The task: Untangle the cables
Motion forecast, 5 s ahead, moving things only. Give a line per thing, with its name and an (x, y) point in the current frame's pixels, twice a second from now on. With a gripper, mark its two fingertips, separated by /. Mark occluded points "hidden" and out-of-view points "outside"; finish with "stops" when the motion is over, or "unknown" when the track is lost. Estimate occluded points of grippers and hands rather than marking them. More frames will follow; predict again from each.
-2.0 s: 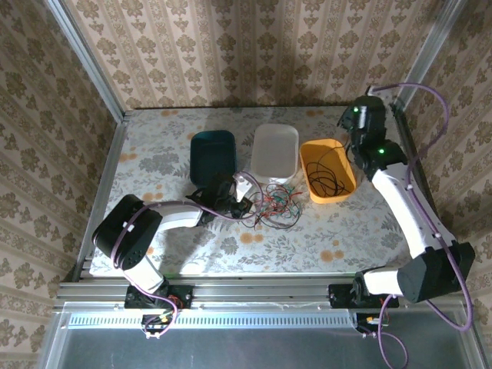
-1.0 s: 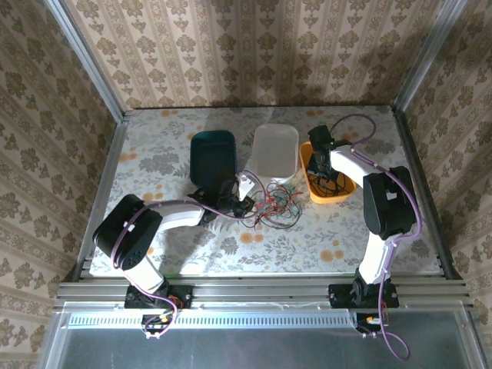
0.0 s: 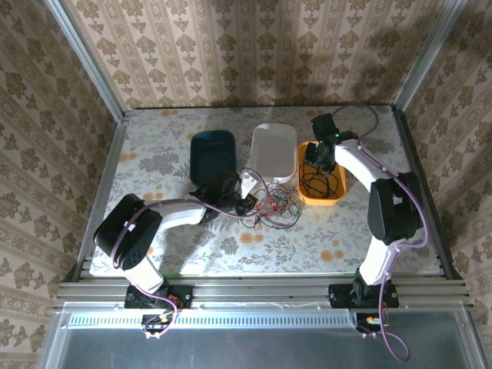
black cable: (274, 214) (274, 214) (274, 214) (274, 214) (276, 217) (283, 214) (313, 191) (331, 148) (327, 167) (321, 181) (321, 181)
robot's left gripper: (256, 199)/(256, 200) (257, 196)/(258, 196) (256, 195)/(256, 195) (256, 194)/(256, 195) (254, 195)/(255, 195) (247, 195)/(248, 195) (244, 199)/(245, 199) (244, 200)/(245, 200) (244, 200)/(245, 200) (246, 197)/(246, 198) (246, 196)/(247, 196)
robot's right gripper: (309, 161)/(318, 164) (303, 169)/(314, 171) (285, 219)/(295, 217) (291, 223)/(301, 220) (298, 221)/(299, 221) (306, 202)/(306, 202) (330, 155)/(331, 155) (369, 111)/(370, 111) (348, 136)/(348, 136) (324, 174)/(325, 174) (319, 169)/(328, 169)

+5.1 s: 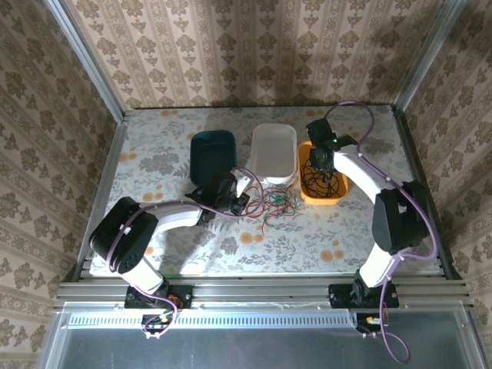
green cable: (282, 200) (282, 200) (282, 200) (281, 186) (280, 181) (278, 180) (278, 179) (281, 175) (286, 161) (282, 150) (274, 154)
red cable: (274, 201) (274, 201) (274, 201) (277, 192) (285, 194) (288, 196) stops
red cable: (274, 206) (274, 206) (274, 206) (274, 198) (282, 199) (286, 201) stops
red cable: (254, 204) (254, 202) (254, 202) (251, 209) (252, 213) stops
robot's left gripper: (247, 196)/(247, 196) (248, 194)/(249, 194) (248, 194)/(249, 194) (243, 203)/(244, 204) (234, 202)/(246, 209) (252, 181)/(264, 192) (259, 176)/(266, 184) (262, 170)/(262, 170) (258, 174)/(258, 175) (217, 166)/(234, 170) (210, 168)/(228, 171)
robot's right gripper: (321, 163)/(330, 164) (290, 182)/(300, 180) (292, 203)/(294, 202) (296, 178)/(297, 178) (299, 173)/(300, 173) (291, 179)/(291, 179) (289, 182)/(290, 182) (292, 179)/(293, 179) (312, 164)/(313, 164) (307, 140)/(308, 140) (290, 150)/(291, 150)

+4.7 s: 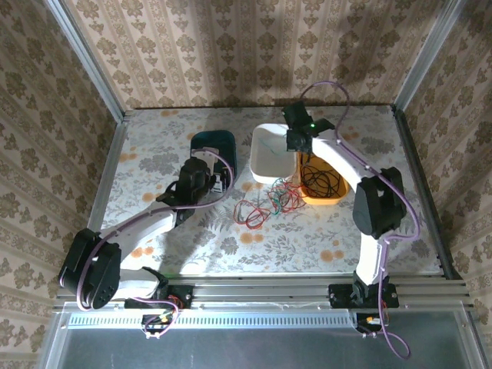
green cable: (278, 147) (272, 159) (269, 165) stops
green cable: (279, 194) (279, 194) (279, 194) (279, 194) (279, 194) (279, 194) (276, 192) (273, 183) (276, 172) (282, 161) (286, 156)
green cable: (275, 203) (275, 203) (275, 203) (275, 203) (275, 203) (275, 203) (274, 205) (269, 204) (266, 202) stops
red cable: (288, 196) (288, 196) (288, 196) (288, 196) (288, 196) (288, 196) (287, 196) (281, 191) (276, 187) (275, 181) (277, 180)
red cable: (286, 201) (286, 201) (286, 201) (286, 201) (286, 201) (286, 201) (285, 201) (279, 198) (273, 194) stops
robot's left gripper: (210, 166)/(229, 169) (213, 170)/(231, 173) (230, 173)/(247, 179) (238, 175)/(254, 184) (245, 181)/(260, 191) (245, 181)/(259, 191) (247, 182)/(261, 192) (252, 181)/(265, 192) (263, 177)/(274, 186) (264, 184)/(264, 184) (267, 176)/(276, 183)
robot's right gripper: (302, 142)/(303, 142) (286, 154)/(288, 153) (282, 156)/(285, 155) (287, 154)/(297, 152) (276, 174)/(284, 172) (275, 184)/(281, 182) (280, 181)/(280, 180) (277, 170)/(277, 170) (279, 163)/(279, 163) (291, 153)/(292, 154) (297, 151)/(297, 151)

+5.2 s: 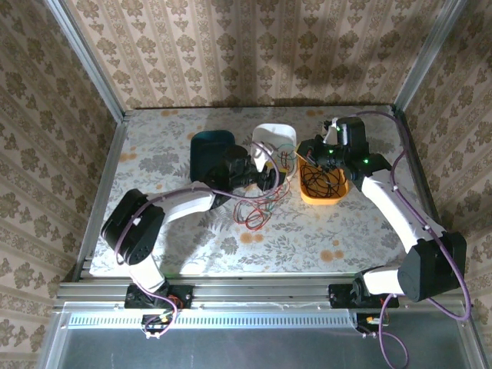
green cable: (286, 155) (294, 154) (320, 157) (332, 163) (298, 164) (278, 166) stops
green cable: (267, 201) (264, 198) (244, 207) (230, 218) (229, 217) stops
red cable: (278, 181) (280, 175) (272, 177) (261, 189) (260, 189) (261, 185) (266, 176) (267, 175) (266, 174) (274, 179) (274, 177)
red cable: (273, 192) (272, 191) (256, 206) (244, 217) (242, 214) (241, 210) (242, 205) (244, 205) (246, 206) (252, 209) (277, 219)
red cable: (252, 215) (252, 216) (246, 222) (234, 232) stops
robot's left gripper: (276, 162)/(287, 172) (287, 168)/(288, 169) (256, 196)/(256, 196) (235, 210)/(236, 211) (228, 207)/(229, 207) (233, 198)/(234, 199) (251, 180)/(251, 180) (255, 181)/(256, 182) (258, 186)/(259, 187) (260, 191)/(264, 196) (260, 190)/(265, 198)
robot's right gripper: (296, 150)/(297, 150) (307, 148)/(307, 148) (332, 154)/(333, 155) (350, 154)/(350, 154) (304, 145)/(304, 145) (276, 148)/(286, 152) (280, 152)/(292, 152) (268, 176)/(283, 169) (276, 169)/(283, 165) (285, 154)/(297, 150) (288, 157)/(300, 153)

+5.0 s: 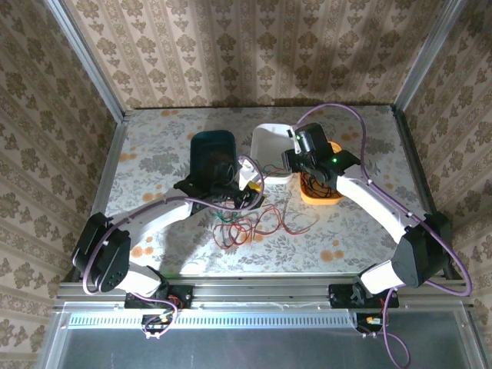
green cable: (228, 214) (228, 214) (228, 214) (228, 214) (228, 213) (227, 204) (230, 203) (231, 204) (232, 210) stops
red cable: (274, 177) (277, 178) (278, 178) (278, 178) (284, 167) (276, 150) (256, 139) (253, 146) (225, 123) (215, 137) (213, 153)
red cable: (277, 219) (277, 219) (277, 219) (277, 219) (276, 216) (271, 207) (266, 206) (265, 210) (271, 219) stops
robot's left gripper: (260, 190)/(266, 198) (257, 191)/(266, 203) (254, 184)/(265, 195) (256, 191)/(257, 192) (272, 168)/(273, 168) (259, 141)/(260, 141) (254, 123)/(254, 124) (251, 141)/(251, 142) (209, 111)/(210, 111) (198, 140)/(199, 140) (197, 153)/(200, 152)
robot's right gripper: (288, 157)/(300, 154) (303, 155)/(316, 154) (303, 155)/(316, 154) (305, 155)/(318, 153) (318, 150)/(331, 150) (323, 148)/(336, 148) (326, 146)/(339, 148) (326, 146)/(339, 148) (323, 148)/(337, 149) stops

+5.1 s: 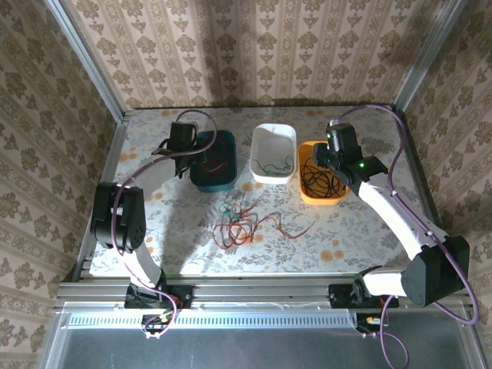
green cable: (232, 211) (232, 211) (232, 211) (232, 211) (232, 211) (232, 211) (231, 212) (255, 211) (266, 221) stops
red cable: (272, 221) (272, 221) (272, 221) (272, 221) (272, 221) (272, 221) (273, 221) (281, 211) (264, 180) (217, 134) (217, 146)
robot's left gripper: (193, 151)/(205, 150) (224, 149)/(241, 159) (240, 196)/(252, 212) (235, 195)/(246, 209) (239, 203)/(246, 213) (240, 206)/(248, 217) (245, 206)/(246, 207) (263, 171)/(263, 172) (256, 154)/(256, 155) (204, 103)/(205, 103) (201, 113)/(202, 113)

